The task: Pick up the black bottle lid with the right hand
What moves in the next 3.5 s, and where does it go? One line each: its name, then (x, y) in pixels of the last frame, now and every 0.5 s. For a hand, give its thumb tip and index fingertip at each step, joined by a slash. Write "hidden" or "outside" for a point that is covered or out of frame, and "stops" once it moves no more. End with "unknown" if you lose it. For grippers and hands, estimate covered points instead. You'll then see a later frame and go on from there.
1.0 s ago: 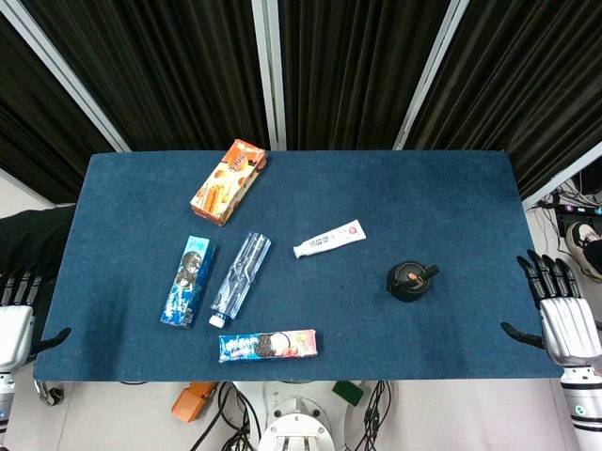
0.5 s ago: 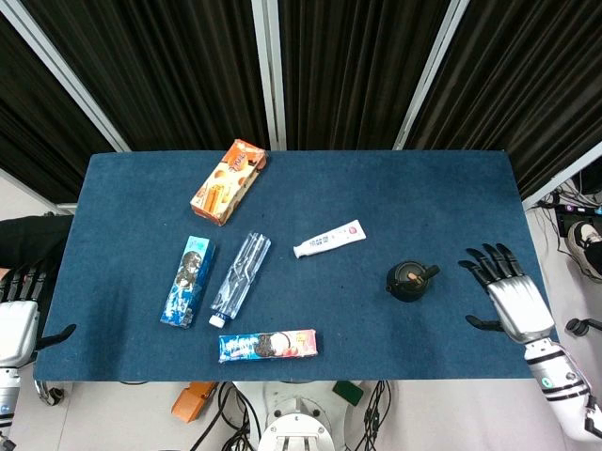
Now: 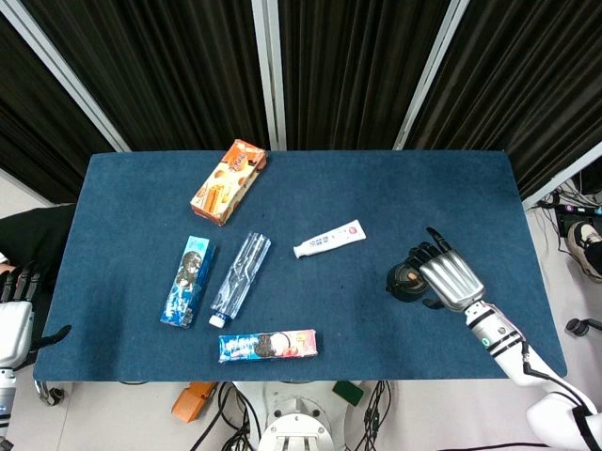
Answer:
right robot hand: (423, 302)/(405, 264) (421, 302)/(403, 270) (423, 307)/(406, 274) (422, 310)/(408, 275) (412, 309)/(408, 276) (404, 303)/(413, 276) (419, 301)/(418, 279) (411, 300)/(407, 277)

